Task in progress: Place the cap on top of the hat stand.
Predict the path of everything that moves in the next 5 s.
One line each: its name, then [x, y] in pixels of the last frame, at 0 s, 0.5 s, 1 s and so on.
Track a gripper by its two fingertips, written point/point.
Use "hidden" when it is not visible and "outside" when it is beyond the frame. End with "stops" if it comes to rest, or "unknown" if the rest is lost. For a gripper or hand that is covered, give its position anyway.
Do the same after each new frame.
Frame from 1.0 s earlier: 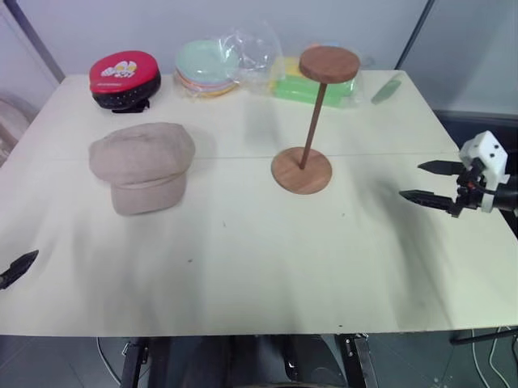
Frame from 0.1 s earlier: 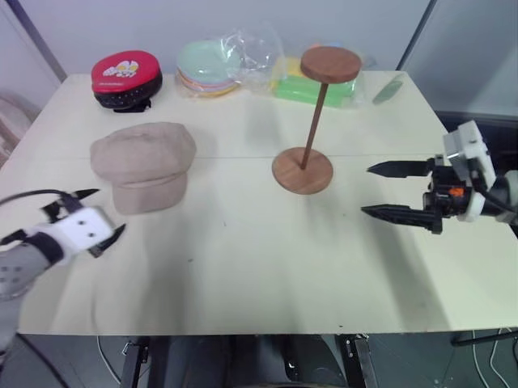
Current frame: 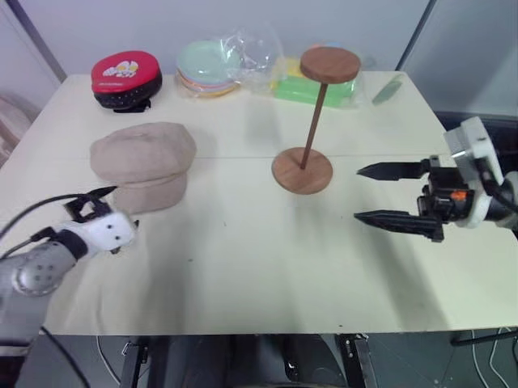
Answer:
beige cap: [143, 165] [150, 161] [157, 157] hidden hidden [329, 100] [328, 99] [324, 96] [320, 93] [316, 84] [312, 98]
left gripper: [118, 186]/[139, 220] [135, 179]/[145, 199] [151, 171]/[151, 178] outside outside [287, 110]/[281, 154] [261, 116]/[264, 156] [232, 117]/[241, 155] [204, 119]/[217, 155] [196, 116]/[211, 152] [193, 110]/[209, 146]
right gripper: [356, 172]/[353, 215] [356, 158]/[350, 200] [355, 145]/[347, 186] [413, 108]/[393, 149] [425, 114]/[399, 155] [405, 141]/[377, 181] [375, 156]/[350, 194] [344, 147]/[332, 174] [313, 137]/[313, 154] [327, 119]/[330, 136] [331, 132]/[334, 149]

